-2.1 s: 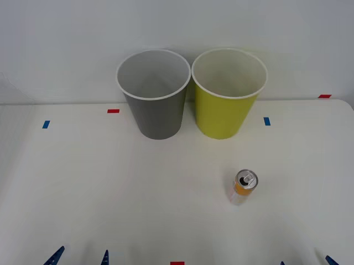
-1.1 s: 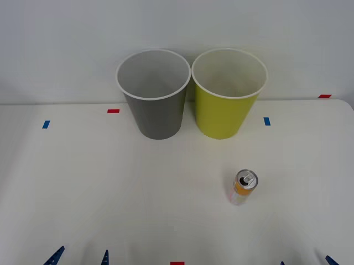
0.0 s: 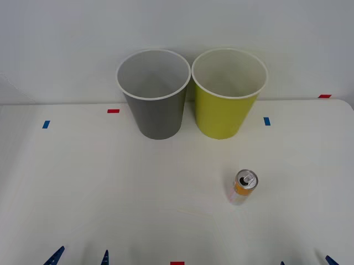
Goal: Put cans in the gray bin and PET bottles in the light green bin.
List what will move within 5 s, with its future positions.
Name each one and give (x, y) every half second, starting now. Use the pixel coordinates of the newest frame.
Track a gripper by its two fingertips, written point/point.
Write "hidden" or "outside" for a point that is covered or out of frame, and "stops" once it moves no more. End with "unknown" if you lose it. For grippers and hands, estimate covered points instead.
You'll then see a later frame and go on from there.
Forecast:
right gripper: (282, 262)/(327, 256) (282, 262)/(327, 256) (282, 262)/(327, 256) (282, 262)/(327, 256) (282, 262)/(327, 256) (282, 262)/(327, 256) (282, 262)/(327, 256) (282, 262)/(327, 256) (281, 261)/(326, 255) (274, 255)/(318, 245) (257, 239)/(297, 225)

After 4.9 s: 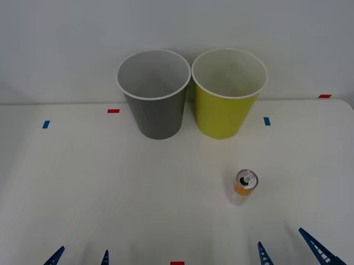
orange and pink drink can: (243, 188) (243, 188) (243, 188) (243, 188) (244, 187) (245, 185) (244, 178) (242, 165) (223, 127) (204, 92) (184, 58)
right gripper: (259, 242)/(300, 229) (244, 215)/(282, 200) (231, 197)/(268, 183) (224, 185)/(259, 171) (226, 178)/(255, 168) (233, 175)/(253, 170) (232, 166)/(251, 163) (229, 152)/(249, 149) (209, 116)/(230, 112) (189, 81)/(210, 76) (168, 46)/(190, 41)

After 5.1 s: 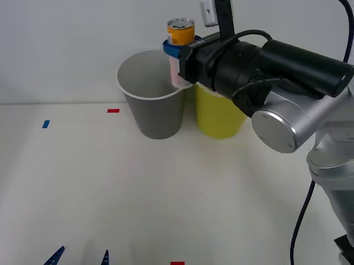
orange and pink drink can: (181, 53) (162, 33) (154, 34) (154, 55) (153, 76) hidden hidden hidden hidden hidden hidden
right gripper: (165, 41)/(187, 36) (146, 21)/(166, 17) (140, 22)/(158, 18) (134, 24)/(157, 18) (127, 26)/(155, 19) (124, 24)/(158, 14) (122, 19)/(163, 6) (153, 30)/(196, 13) (207, 63)/(253, 46) (247, 102)/(293, 89) (264, 128)/(309, 120)

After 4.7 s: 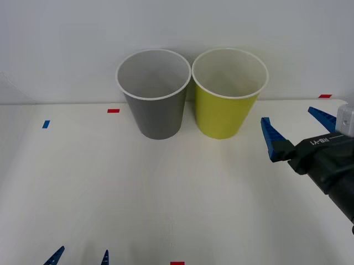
right gripper: (263, 118)/(309, 108) (265, 137)/(309, 130) (266, 155)/(309, 152) (280, 178)/(324, 176) (289, 202)/(334, 201) (298, 227)/(342, 226) (298, 230)/(341, 227) (304, 245)/(349, 243) (303, 248)/(349, 245) stops

